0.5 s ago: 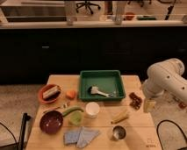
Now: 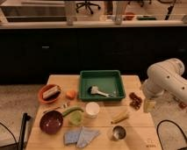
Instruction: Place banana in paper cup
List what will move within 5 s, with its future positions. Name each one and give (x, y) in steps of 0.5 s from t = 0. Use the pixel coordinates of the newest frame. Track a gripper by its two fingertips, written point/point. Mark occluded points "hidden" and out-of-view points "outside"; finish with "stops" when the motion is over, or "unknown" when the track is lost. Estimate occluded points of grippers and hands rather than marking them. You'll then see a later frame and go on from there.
robot's right gripper: (146, 110)/(141, 89) (146, 110)/(141, 89) (146, 110)/(141, 89) (142, 116)/(136, 95) (140, 119)/(133, 98) (137, 122)/(130, 101) (134, 122)/(127, 102) (132, 123)/(126, 103) (131, 124)/(125, 104) (130, 125)/(125, 105) (130, 126)/(125, 107)

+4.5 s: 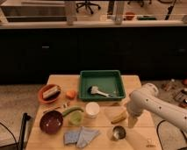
robot's right gripper: (130, 125)/(125, 105) (130, 126)/(125, 107) (129, 127)/(125, 107) (129, 128)/(125, 108) (128, 128)/(125, 109) (128, 129)/(125, 109) (128, 129)/(125, 110) (127, 130)/(125, 110) (127, 130)/(124, 110) (126, 128)/(123, 109) (124, 125)/(121, 108)

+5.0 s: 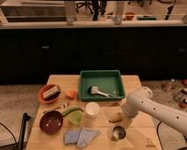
yellow banana: (118, 118) (117, 117) (116, 116) (115, 116) (115, 115) (114, 115) (113, 114) (112, 113) (111, 113) (110, 112) (109, 112)
robot's right gripper: (124, 125)/(121, 108) (124, 120)/(123, 115) (124, 119)/(124, 117) (124, 119)/(124, 117) (124, 119)/(124, 118) (125, 119)/(124, 118) (125, 119)/(124, 118) (125, 119)/(124, 118) (125, 117)/(125, 116) (124, 113)/(124, 112) (119, 110)/(119, 109)

